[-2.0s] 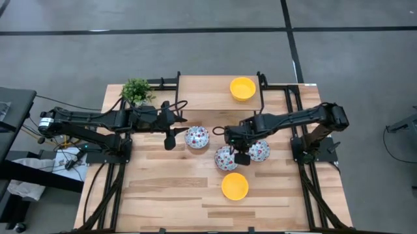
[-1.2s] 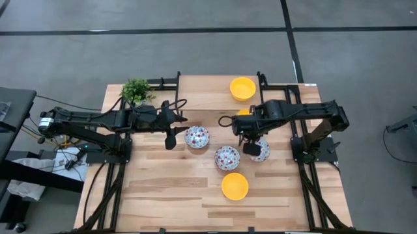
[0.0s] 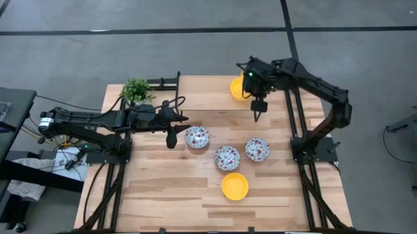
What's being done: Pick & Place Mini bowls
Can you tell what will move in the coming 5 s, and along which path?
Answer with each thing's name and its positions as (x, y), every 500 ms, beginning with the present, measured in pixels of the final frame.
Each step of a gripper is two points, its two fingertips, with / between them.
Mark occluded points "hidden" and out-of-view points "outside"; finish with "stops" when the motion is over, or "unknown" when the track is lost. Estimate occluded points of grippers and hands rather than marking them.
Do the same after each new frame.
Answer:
yellow mini bowl: (254, 78) (250, 69) (245, 75) (245, 78) (245, 81) (246, 83) stops
robot's right gripper: (252, 92)/(252, 92) (248, 81)/(248, 81) (243, 86)/(243, 86) (243, 90)/(243, 90) (244, 91)/(244, 91) stops

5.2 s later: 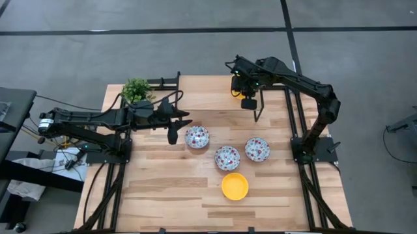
robot's right gripper: (243, 92)/(243, 92) (243, 94)/(243, 93) (242, 95)/(242, 93) (242, 94)/(242, 94) (240, 94)/(240, 94) (242, 97)/(242, 97) (242, 98)/(242, 97) (242, 98)/(243, 95) (245, 95)/(246, 92) (246, 94)/(247, 91) (244, 114)/(244, 111)

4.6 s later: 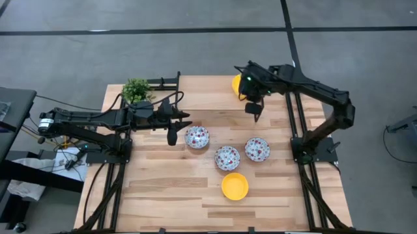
robot's left gripper: (191, 116)/(192, 122) (191, 116)/(192, 122) (192, 118)/(193, 124) (191, 149)/(189, 156) (194, 175)/(192, 182) (195, 189)/(192, 197) stops
robot's right gripper: (246, 96)/(246, 93) (245, 120)/(245, 116) (245, 148)/(245, 144) (248, 175)/(247, 172) (245, 209)/(244, 205) (238, 208)/(237, 205) (235, 209)/(235, 205) (231, 205)/(231, 202) (234, 202)/(234, 198) (235, 201)/(236, 198) (237, 204)/(237, 200)

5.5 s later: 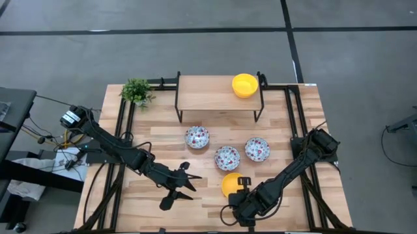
yellow mini bowl: (235, 187) (235, 187) (235, 187) (235, 187) (235, 187) (235, 187) (234, 187) (233, 188) (233, 189) (233, 183) (234, 158)
robot's left gripper: (196, 192)/(193, 200) (196, 192)/(193, 199) (196, 192)/(193, 199) (196, 193)/(193, 200) (196, 193)/(193, 200) (196, 193)/(193, 200) (196, 193)/(193, 200) (196, 193)/(193, 200) (196, 193)/(193, 200) (196, 192)/(193, 199) (195, 178)/(192, 186)
robot's right gripper: (237, 203)/(237, 200) (237, 202)/(237, 199) (237, 202)/(237, 198) (237, 202)/(237, 198) (237, 203)/(237, 197) (237, 202)/(237, 197) (235, 202)/(235, 196) (236, 201)/(236, 200) (233, 204)/(233, 204) (233, 201)/(233, 201) (230, 175)/(230, 175)

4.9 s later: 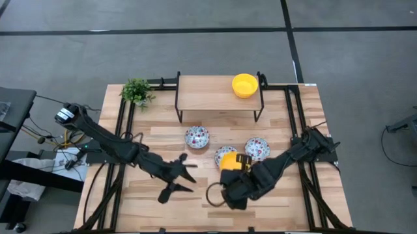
yellow mini bowl: (233, 165) (237, 130) (240, 96) (243, 76) (244, 78) (246, 80) stops
robot's left gripper: (196, 184)/(193, 191) (185, 153)/(183, 161) (184, 124)/(184, 131) (184, 114)/(185, 121) (185, 109)/(187, 116) stops
robot's right gripper: (232, 180)/(232, 180) (222, 141)/(222, 141) (226, 105)/(226, 105) (238, 83)/(238, 83) (240, 82)/(240, 82) (241, 87)/(241, 87) stops

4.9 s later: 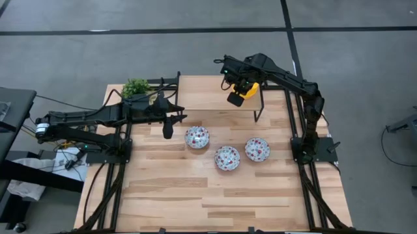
robot's left gripper: (185, 109)/(187, 115) (185, 109)/(187, 115) (185, 109)/(187, 115) (185, 109)/(187, 115) (185, 109)/(187, 115) (185, 109)/(187, 116) (187, 120)/(188, 126) (190, 133)/(190, 139) (190, 145)/(187, 150) stops
robot's right gripper: (240, 89)/(240, 89) (240, 89)/(240, 89) (239, 91)/(239, 91) (239, 93)/(239, 91) (239, 93)/(240, 91) (240, 85)/(242, 82) (240, 77)/(243, 75) (237, 108)/(238, 105) (238, 115)/(239, 112) stops

